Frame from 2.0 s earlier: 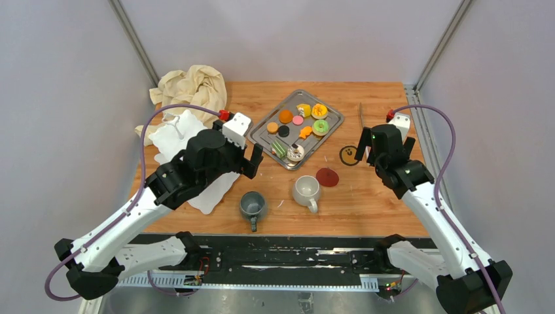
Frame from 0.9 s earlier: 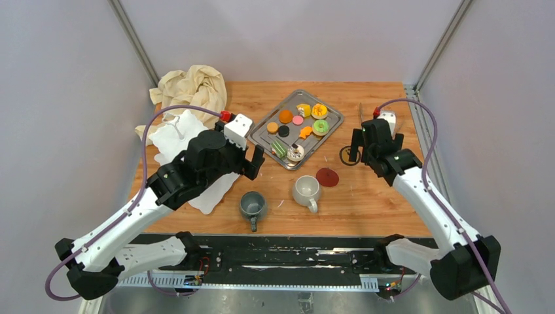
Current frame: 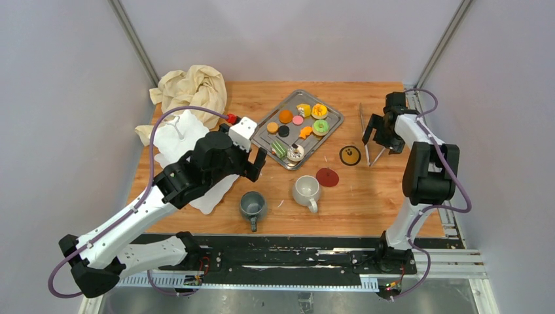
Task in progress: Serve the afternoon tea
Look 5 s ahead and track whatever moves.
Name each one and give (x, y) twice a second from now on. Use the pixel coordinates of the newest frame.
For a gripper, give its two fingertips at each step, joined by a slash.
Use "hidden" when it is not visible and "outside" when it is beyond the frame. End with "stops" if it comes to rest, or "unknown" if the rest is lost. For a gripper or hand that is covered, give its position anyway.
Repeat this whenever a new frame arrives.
metal tongs: (373, 137) (373, 137) (376, 137) (376, 138) (366, 139) (361, 138) stops
robot's right gripper: (367, 144)/(389, 153) (364, 147)/(387, 155) (369, 145)/(384, 151) (370, 152)/(379, 154) (362, 153)/(371, 152) (356, 148)/(376, 147) (354, 141)/(377, 142) (356, 141)/(380, 141) (352, 140)/(375, 141) stops

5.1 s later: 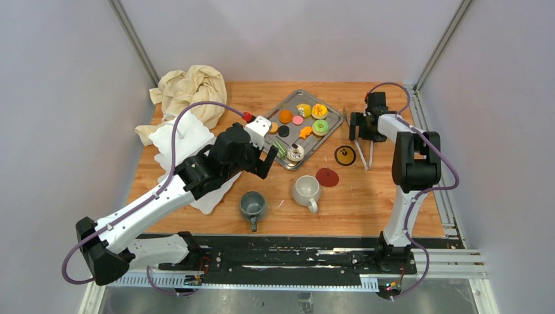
metal tongs: (361, 138) (362, 138) (373, 127) (352, 127) (351, 127) (351, 128) (350, 129) (350, 130) (350, 131) (350, 133) (347, 140)
white three-tier stand: (196, 161) (196, 161) (196, 161) (196, 161) (196, 161) (196, 161) (196, 161) (196, 161) (201, 159) (206, 154) (205, 152)
robot's left gripper: (249, 145)/(272, 160) (249, 145)/(273, 160) (252, 131)/(277, 147) (202, 96)/(234, 102) (135, 105)/(173, 102) (147, 113)/(181, 107) (157, 122)/(183, 115) (166, 121)/(183, 117) (171, 118)/(183, 113) (177, 112)/(188, 106) (173, 110)/(183, 104)
robot's right gripper: (353, 139)/(374, 141) (359, 140)/(368, 140) (370, 128)/(373, 128) (351, 129)/(353, 129) (349, 131)/(352, 130) (347, 131)/(350, 131) (347, 133)/(350, 132) (347, 133)/(350, 133) (347, 134)/(349, 134) (347, 135)/(349, 135) (344, 140)/(346, 139)

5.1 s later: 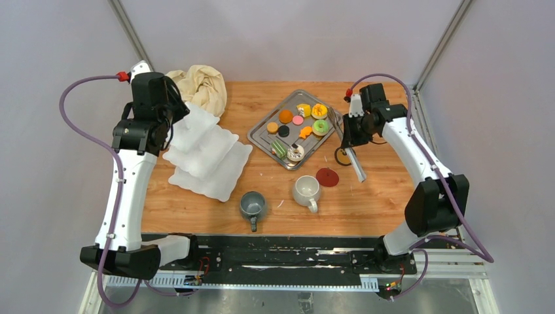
robot's left gripper: (171, 110)/(182, 104) (169, 108)/(186, 97) (166, 105)/(190, 92) (167, 100)/(195, 93) (178, 103)/(204, 98) (177, 103)/(204, 98) (178, 103)/(205, 98) (179, 104)/(205, 99) (179, 104)/(206, 99) (179, 105)/(206, 100) (159, 106)/(189, 97)

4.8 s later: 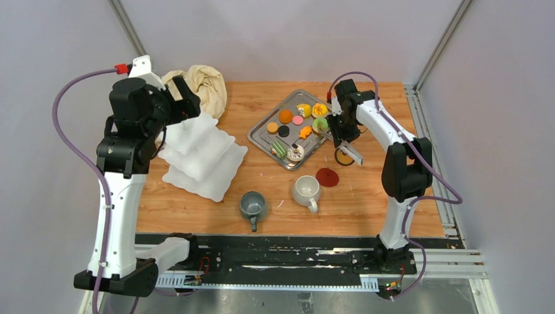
white three-tier stand: (200, 153) (200, 153) (200, 153) (200, 152) (201, 151) (203, 151) (208, 154) (216, 149) stops
robot's left gripper: (169, 105)/(198, 98) (163, 109)/(193, 103) (170, 114)/(191, 108) (176, 111)/(192, 105) (180, 108)/(191, 103) (183, 106)/(192, 101) (185, 107)/(188, 106) (192, 107)/(193, 107) (201, 107)/(201, 107) (192, 104)/(208, 103) (180, 97)/(206, 96)

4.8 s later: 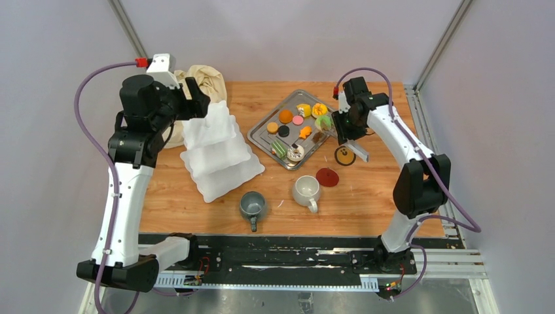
metal tongs: (343, 138) (325, 126) (289, 119) (257, 120) (250, 126) (248, 126) (256, 125) (302, 134) (327, 149) (322, 156) (320, 155)
green iced donut: (324, 122) (295, 102) (251, 94) (215, 99) (209, 110) stops
robot's left gripper: (186, 98)/(209, 98) (164, 95)/(192, 91) (146, 98)/(176, 91) (136, 101)/(167, 92) (135, 103)/(167, 95) (136, 103)/(167, 95) (139, 103)/(170, 95) (140, 103)/(171, 95) stops
robot's right gripper: (340, 143)/(349, 141) (328, 129)/(337, 125) (283, 120)/(291, 114) (253, 126)/(261, 120) (248, 133)/(254, 126) (245, 136)/(253, 127) (247, 133)/(256, 122) (286, 131)/(297, 121) (321, 155)/(331, 150) (317, 163)/(326, 158) (319, 157)/(328, 153)

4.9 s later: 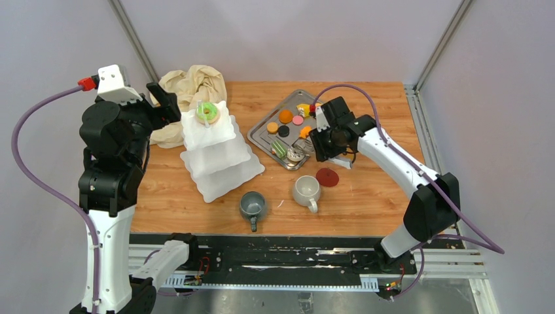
metal tongs: (320, 155) (319, 155) (319, 155) (320, 158) (322, 161) (321, 157) (316, 154) (311, 153) (307, 149) stops
white drizzled donut: (296, 153) (296, 153) (296, 153) (296, 151) (289, 143) (284, 138) (284, 138) (284, 139) (284, 139) (284, 139) (290, 134)
robot's right gripper: (318, 159)/(327, 154) (314, 157)/(323, 153) (316, 157)/(325, 154) (317, 163)/(326, 159) (322, 162)/(325, 161) (322, 160)/(324, 159) (313, 158)/(320, 155) (309, 158)/(317, 154) (302, 154)/(311, 149) (301, 156)/(310, 151) (306, 151)/(310, 149)

